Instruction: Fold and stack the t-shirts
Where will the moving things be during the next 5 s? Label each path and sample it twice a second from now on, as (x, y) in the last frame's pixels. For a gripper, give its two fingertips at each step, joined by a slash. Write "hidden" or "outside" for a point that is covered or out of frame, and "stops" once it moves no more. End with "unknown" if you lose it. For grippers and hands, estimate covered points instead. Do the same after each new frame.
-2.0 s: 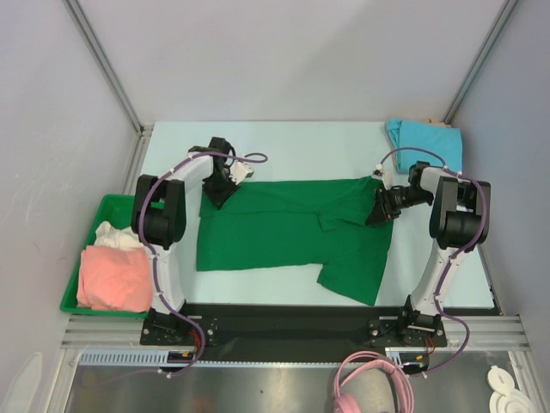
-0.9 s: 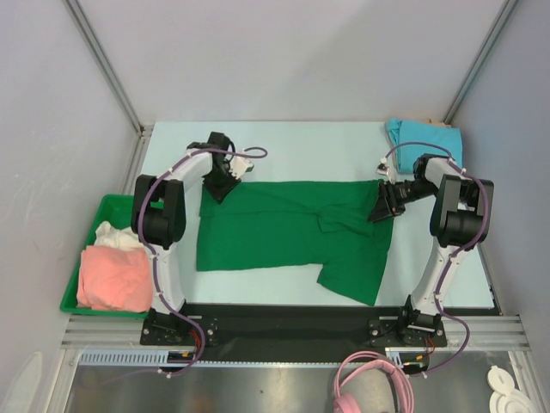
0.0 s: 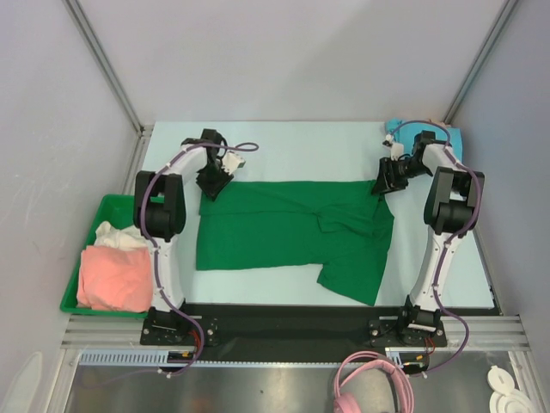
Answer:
robot's left gripper: (208, 196)/(213, 200) (207, 191)/(212, 196) (206, 178)/(211, 183) (202, 183)/(210, 191) (202, 191)/(208, 198) (197, 200)/(203, 205) (201, 201)/(201, 201) (201, 199)/(201, 199) (199, 204)/(199, 204) (193, 176)/(205, 185) (202, 176)/(211, 182)
robot's right gripper: (372, 193)/(379, 193) (377, 179)/(377, 179) (375, 178)/(375, 178) stops

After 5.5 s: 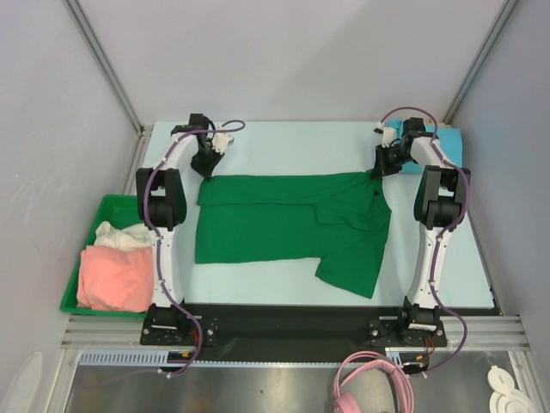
green t-shirt: (299, 224) (295, 218) (295, 208) (297, 200) stops
robot's left gripper: (209, 180)/(209, 180) (209, 170)/(209, 170) (212, 162)/(212, 162) (208, 157)/(212, 159) (196, 116)/(220, 130) (208, 163)/(232, 174) (204, 203)/(221, 211) (198, 202)/(215, 209) (198, 203)/(215, 210) (195, 207)/(212, 214) (195, 222)/(210, 227)
robot's right gripper: (372, 178)/(372, 178) (371, 175)/(371, 175) (369, 164)/(369, 164) (368, 153)/(368, 153) (373, 148)/(386, 143) (362, 222)/(369, 212) (372, 267)/(374, 255) (375, 273)/(376, 262) (374, 269)/(373, 259) (369, 269)/(368, 260) (367, 262)/(367, 262)

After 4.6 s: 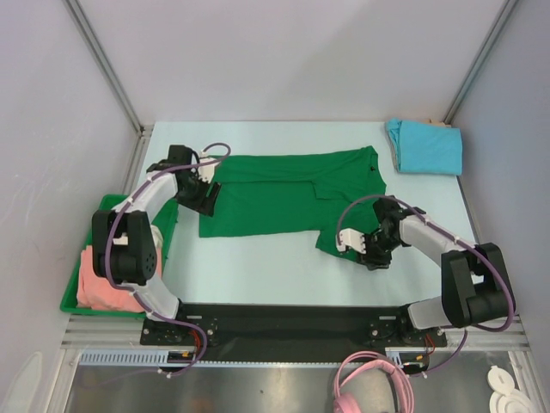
green t-shirt: (297, 199) (297, 198) (297, 198) (297, 197) (295, 194) (293, 187) (292, 183) stops
robot's left gripper: (195, 207)/(212, 214) (196, 229)/(209, 233) (197, 236)/(208, 237) (200, 233)/(206, 234) (198, 231)/(198, 231) (190, 203)/(190, 203) (198, 197)/(198, 197) (202, 188)/(202, 188) (196, 166)/(200, 168) (194, 169)/(204, 173) (200, 184)/(207, 186)
robot's right gripper: (369, 269)/(367, 260) (368, 261)/(368, 261) (367, 256)/(367, 256) (367, 255)/(367, 255) (370, 244)/(370, 244) (374, 197)/(374, 197) (374, 185)/(374, 185) (374, 170)/(374, 170) (365, 148)/(367, 146) (349, 159)/(357, 150) (332, 176)/(339, 168)

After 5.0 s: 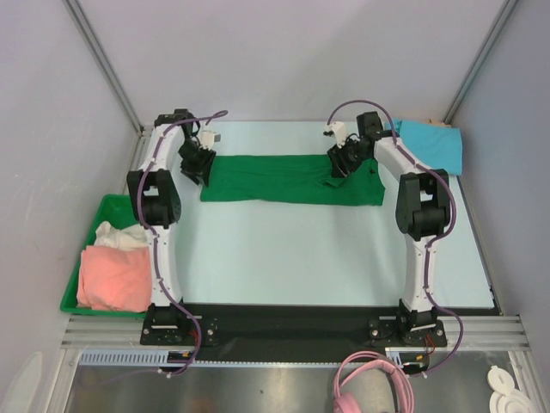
robot's right gripper: (332, 176)/(339, 168) (332, 182)/(338, 174) (335, 185)/(341, 177) (338, 184)/(338, 183) (335, 176)/(335, 176) (336, 189)/(338, 185) stops

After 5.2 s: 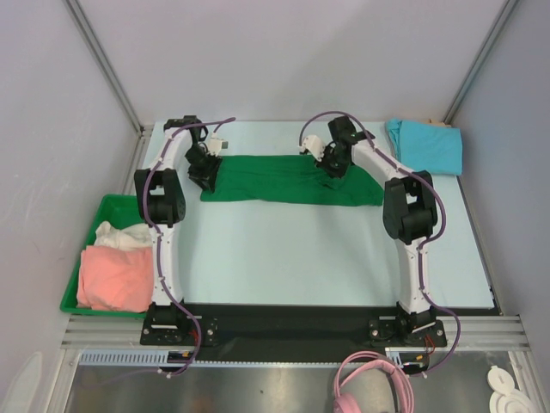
robot's right gripper: (331, 176)/(331, 176) (330, 182)/(332, 177) (335, 193)/(337, 188) (335, 188)/(337, 184) (335, 191)/(337, 188) (336, 189)/(336, 189) (326, 163)/(326, 163) (329, 159)/(333, 150) (352, 173)/(360, 167) (357, 187)/(366, 181) (365, 186)/(375, 180)

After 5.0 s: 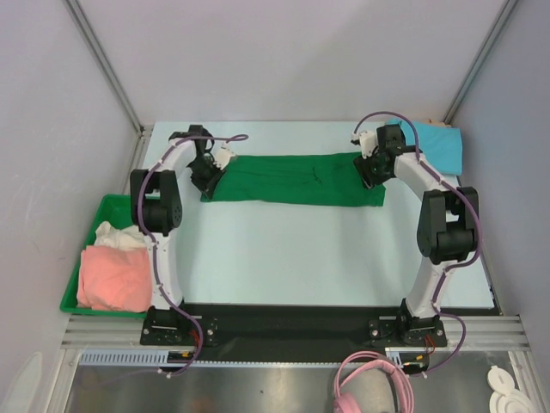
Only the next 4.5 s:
green t-shirt: (294, 179) (294, 180) (294, 181) (295, 182) (291, 191) (288, 199) (287, 201) (287, 201) (287, 201) (285, 208)
robot's left gripper: (209, 198)/(211, 199) (210, 199)/(210, 199) (211, 201)/(211, 201) (212, 213)/(212, 213) (219, 247)/(219, 247) (234, 273)/(234, 273) (252, 262)/(253, 269) (252, 263)/(254, 272) (250, 267)/(250, 268) (254, 275)/(254, 275)
robot's right gripper: (365, 186)/(375, 180) (368, 169)/(385, 163) (364, 168)/(382, 162) (364, 162)/(364, 162) (349, 147)/(349, 147) (333, 139)/(335, 138) (341, 127)/(354, 123) (340, 154)/(354, 151) (341, 166)/(355, 164) (345, 166)/(358, 165)

